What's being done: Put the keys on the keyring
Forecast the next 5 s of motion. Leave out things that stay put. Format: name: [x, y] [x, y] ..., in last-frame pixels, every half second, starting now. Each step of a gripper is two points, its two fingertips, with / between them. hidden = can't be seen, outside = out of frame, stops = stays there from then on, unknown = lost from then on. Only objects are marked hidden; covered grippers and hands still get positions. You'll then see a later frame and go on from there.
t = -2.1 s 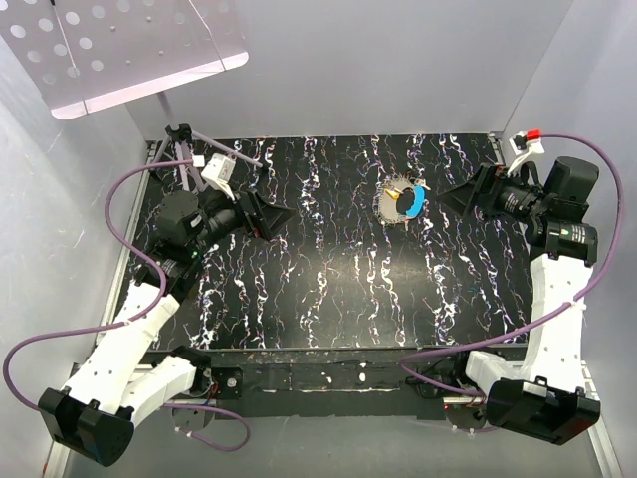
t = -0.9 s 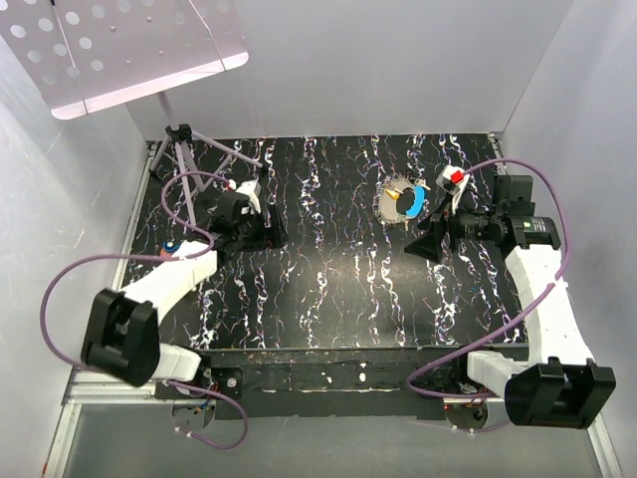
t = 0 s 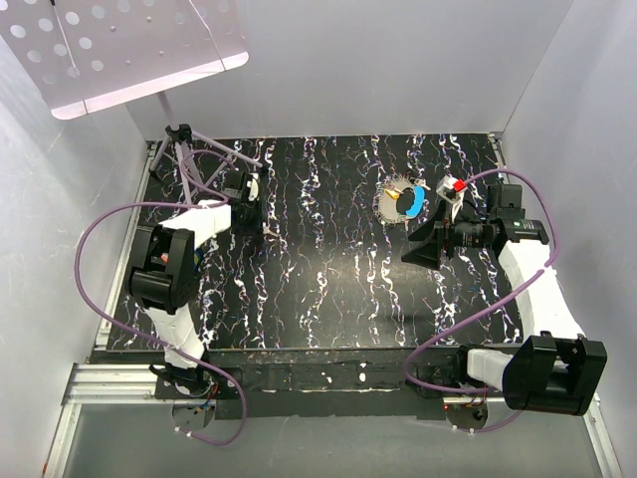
small silver key: [270, 233] [270, 233] [271, 235] [318, 251] [369, 268] [374, 274] [375, 276] [379, 273] stops
robot's left gripper: [254, 233]/[260, 233] [258, 234]/[261, 234] [262, 234]/[262, 234] [328, 247]/[328, 247] [370, 263]/[370, 263] [374, 269]/[374, 269] [374, 272]/[374, 272] [376, 267]/[376, 267] stops
robot's right gripper: [401, 256]/[408, 237] [401, 256]/[408, 237] [401, 259]/[408, 239] [405, 258]/[409, 230] [393, 283]/[387, 253] [389, 279]/[385, 261] [386, 275]/[384, 260] [384, 272]/[382, 261] [383, 270]/[381, 262] [381, 271]/[379, 264] [380, 268]/[380, 267]

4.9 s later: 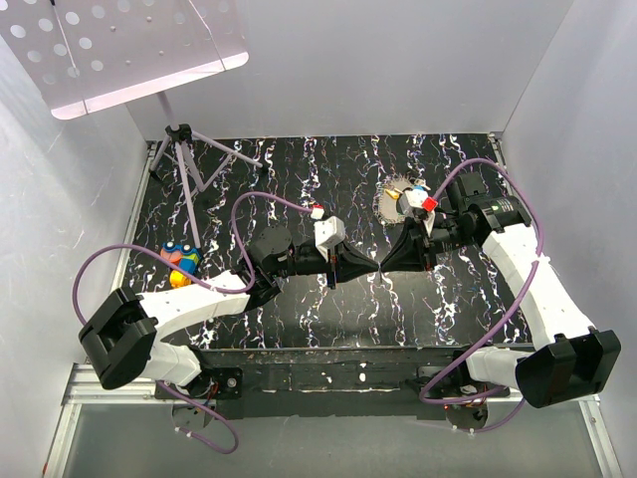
small silver key: [380, 275] [384, 278] [415, 291] [463, 310] [452, 295] [445, 284] [444, 284] [442, 283] [438, 286] [440, 290] [449, 310]
robot's left gripper: [378, 266]/[378, 266] [372, 260]/[376, 275] [310, 233]/[328, 270] [289, 245]/[310, 279] stops
robot's right gripper: [380, 269]/[380, 266] [381, 267]/[381, 267] [426, 284]/[426, 284] [465, 310]/[465, 310] [450, 290]/[450, 290] [442, 283]/[442, 283] [440, 284]/[440, 284] [438, 282]/[438, 282] [435, 280]/[435, 280] [440, 283]/[440, 283] [456, 309]/[456, 309]

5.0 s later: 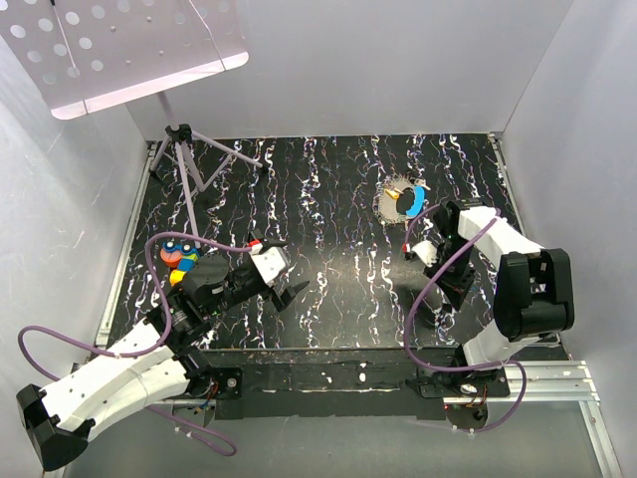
small silver key: [450, 312] [446, 310] [438, 304] [432, 299] [434, 297] [442, 303] [448, 310] [444, 302] [443, 291] [442, 288] [440, 286]
robot's right gripper: [456, 309]/[456, 309] [453, 308]/[453, 308] [445, 299]/[445, 299] [438, 290]/[438, 290] [438, 290]/[438, 290] [452, 303]/[452, 303] [454, 310]/[454, 310] [447, 297]/[447, 297] [443, 287]/[443, 287] [438, 283]/[438, 283] [436, 281]/[436, 281]

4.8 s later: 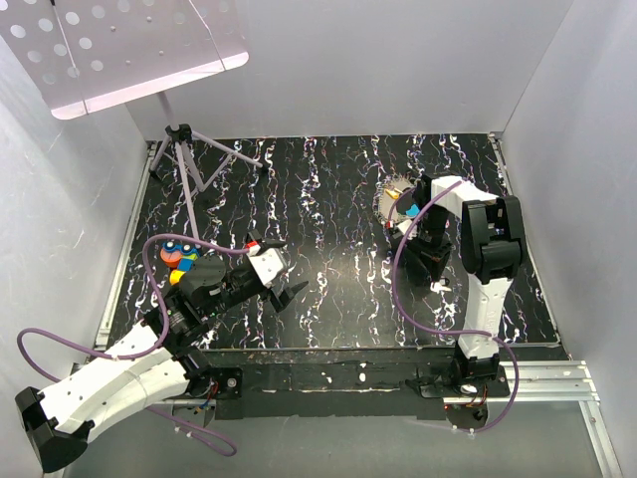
robot's left gripper: [287, 244]/[308, 280] [287, 244]/[308, 280] [287, 244]/[308, 280] [287, 244]/[308, 280] [287, 244]/[308, 280] [287, 245]/[308, 280] [287, 245]/[308, 280] [297, 247]/[320, 276] [315, 235]/[339, 248] [340, 228]/[362, 227] [356, 218]/[376, 213]
robot's right gripper: [436, 281]/[436, 281] [435, 281]/[435, 281] [434, 280]/[434, 280] [433, 282]/[433, 281] [431, 282]/[433, 281] [427, 280]/[434, 275] [416, 267]/[423, 262] [418, 234]/[423, 231] [423, 222]/[429, 220] [423, 214]/[428, 213] [423, 214]/[428, 213]

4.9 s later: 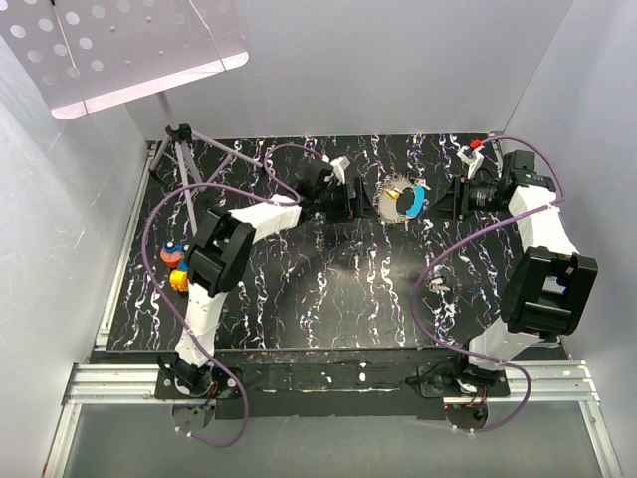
metal keyring disc with blue grip: [400, 200] [400, 200] [400, 200] [400, 200] [400, 200] [400, 200] [399, 201] [373, 223] [345, 255] [336, 264] [335, 264]
robot's left gripper: [355, 219]/[376, 214] [364, 215]/[375, 212] [372, 217]/[377, 214] [375, 214]/[378, 213] [378, 213]/[380, 212] [380, 215]/[382, 213] [381, 215]/[381, 215] [357, 226]/[357, 226] [320, 280]/[320, 280] [301, 256]/[318, 259] [294, 263]/[311, 260]
robot's right gripper: [423, 214]/[428, 212] [422, 215]/[427, 213] [422, 215]/[427, 213] [422, 216]/[426, 214] [422, 216]/[426, 214] [422, 217]/[426, 215] [422, 216]/[426, 215] [415, 224]/[419, 221] [374, 261]/[374, 250] [362, 281]/[359, 269] [368, 269]/[368, 256]

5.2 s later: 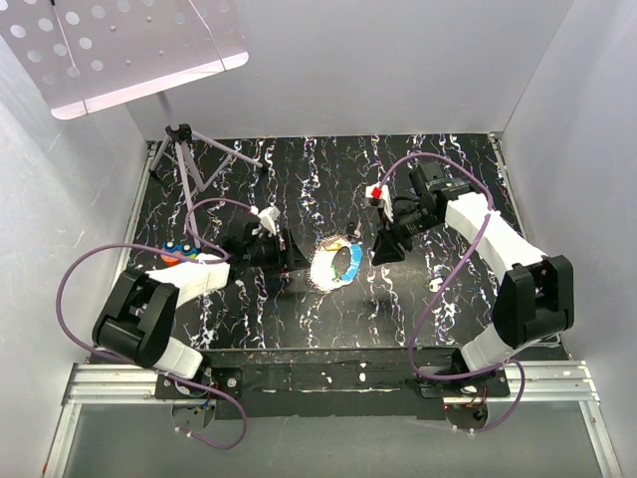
robot's left gripper: [296, 268]/[310, 265] [281, 242]/[298, 244] [250, 236]/[273, 240] [242, 246]/[267, 250] [242, 249]/[267, 252] [242, 248]/[267, 251] [242, 248]/[267, 251] [242, 248]/[267, 251] [262, 256]/[282, 259] [284, 267]/[300, 270] [294, 271]/[303, 273]
robot's right gripper: [371, 264]/[372, 251] [366, 262]/[365, 249] [320, 255]/[323, 248] [303, 260]/[308, 255] [307, 266]/[311, 261] [308, 265]/[313, 261] [308, 267]/[311, 263] [307, 266]/[307, 265] [305, 261]/[307, 257] [347, 253]/[347, 242] [360, 256]/[360, 246]

